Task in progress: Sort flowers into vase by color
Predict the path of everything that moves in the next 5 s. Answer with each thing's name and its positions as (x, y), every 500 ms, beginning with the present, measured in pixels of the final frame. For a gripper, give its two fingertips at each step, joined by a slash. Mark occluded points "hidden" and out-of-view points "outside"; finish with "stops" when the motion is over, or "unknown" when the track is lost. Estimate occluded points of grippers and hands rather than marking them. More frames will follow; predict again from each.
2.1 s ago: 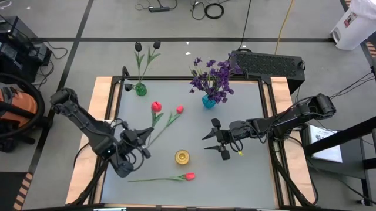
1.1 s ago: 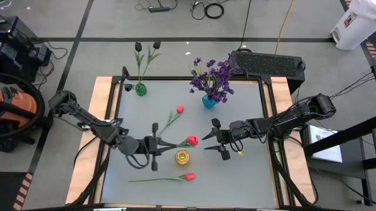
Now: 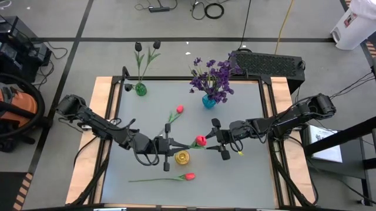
robot's left gripper: (189, 148)/(189, 148) (189, 152)/(189, 152) (194, 151)/(194, 151) (192, 152)/(192, 153) (189, 147)/(190, 152) (182, 141)/(183, 146) (172, 125)/(175, 129) (168, 118)/(171, 122) (166, 119)/(169, 122) (165, 123)/(168, 126) (166, 124)/(169, 127)

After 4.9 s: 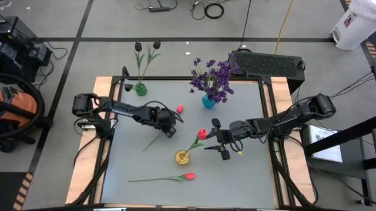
red tulip: (166, 127) (166, 128) (166, 126) (165, 122) (163, 118) (158, 120) (153, 140) (161, 152) (177, 154) (184, 151) (178, 144)
robot's left gripper: (165, 123)/(168, 126) (167, 126)/(168, 127) (167, 125)/(167, 125) (165, 120)/(165, 120) (163, 119)/(163, 119) (156, 123)/(156, 123) (153, 137)/(153, 137) (157, 153)/(157, 153) (172, 148)/(172, 148) (187, 150)/(187, 150) (189, 142)/(189, 142)

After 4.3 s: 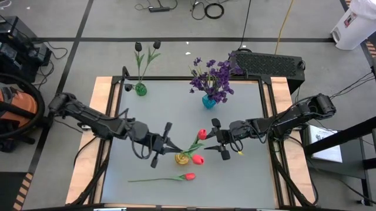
red tulip: (186, 154) (181, 147) (175, 140) (169, 133) (162, 133) (166, 139) (169, 141) (172, 142) (177, 144) (183, 146) (188, 147)
robot's left gripper: (182, 152)/(182, 152) (189, 140)/(189, 140) (181, 144)/(181, 144) (168, 138)/(168, 138) (160, 139)/(160, 139) (163, 144)/(163, 144) (169, 147)/(169, 147) (173, 147)/(173, 147) (179, 147)/(179, 147) (181, 149)/(181, 149) (183, 147)/(182, 151)

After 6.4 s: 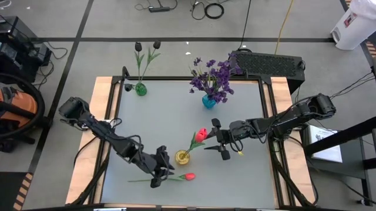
red tulip: (166, 178) (166, 178) (165, 178) (165, 180) (165, 180) (166, 180) (168, 179) (173, 173) (176, 156) (158, 140) (143, 126)
robot's left gripper: (174, 170)/(174, 174) (172, 174)/(172, 178) (170, 177)/(170, 180) (169, 179)/(169, 183) (170, 177)/(170, 181) (170, 178)/(170, 180) (172, 181)/(172, 181) (177, 174)/(177, 175) (176, 157)/(176, 157) (165, 133)/(165, 134) (143, 126)/(143, 127)

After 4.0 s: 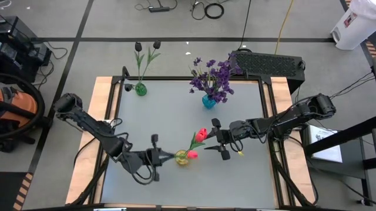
red tulip: (176, 156) (158, 140) (143, 126) (141, 123) (148, 133) (149, 143) (149, 148) (150, 150) (150, 153) (153, 154) (156, 156)
robot's left gripper: (176, 157)/(176, 157) (165, 133)/(165, 134) (143, 126)/(143, 127) (141, 123)/(141, 124) (147, 135)/(148, 135) (151, 143)/(151, 144) (153, 148)/(152, 148) (153, 151)/(153, 151) (153, 153)/(153, 154) (159, 152)/(158, 153) (160, 154)/(160, 154)

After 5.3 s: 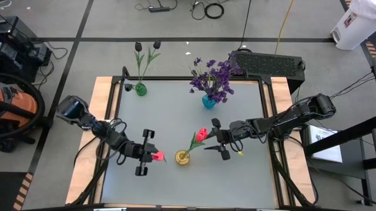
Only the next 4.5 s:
red tulip: (157, 156) (160, 148) (163, 147) (176, 148) (179, 149) (181, 149) (182, 148) stops
robot's left gripper: (163, 156)/(162, 157) (166, 149)/(166, 149) (166, 147)/(166, 148) (179, 149)/(179, 149) (181, 150)/(180, 150) (182, 151)/(182, 151) (183, 146)/(183, 147) stops

